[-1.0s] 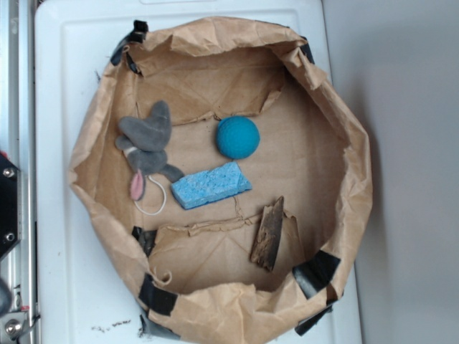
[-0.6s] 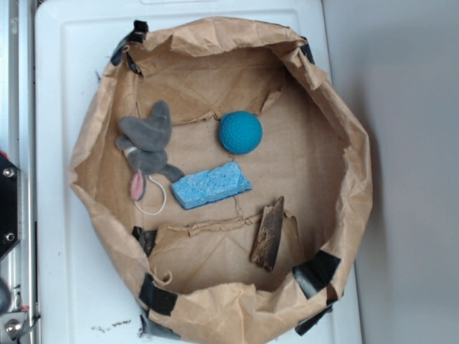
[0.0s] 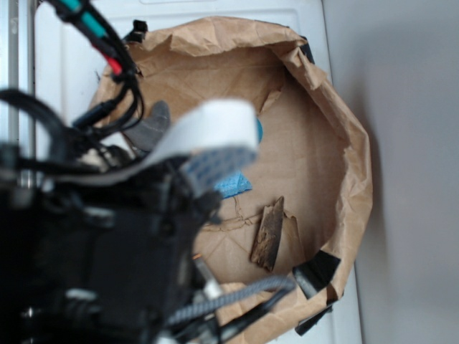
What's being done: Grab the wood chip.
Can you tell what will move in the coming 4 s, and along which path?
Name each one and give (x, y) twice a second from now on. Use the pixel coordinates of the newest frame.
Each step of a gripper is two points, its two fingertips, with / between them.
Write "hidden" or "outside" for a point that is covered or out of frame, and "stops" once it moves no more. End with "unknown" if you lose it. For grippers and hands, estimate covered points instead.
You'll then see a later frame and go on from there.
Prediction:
brown wood chip: (268, 234) hidden hidden hidden hidden hidden hidden hidden (241, 193)
black robot gripper: (118, 190)/(190, 272) (174, 180)/(245, 249) (202, 186)/(271, 243) (220, 203)/(285, 254) (237, 215)/(294, 258) (254, 221)/(299, 256) (264, 230)/(292, 254) (264, 232)/(288, 253) (237, 168)/(261, 186)

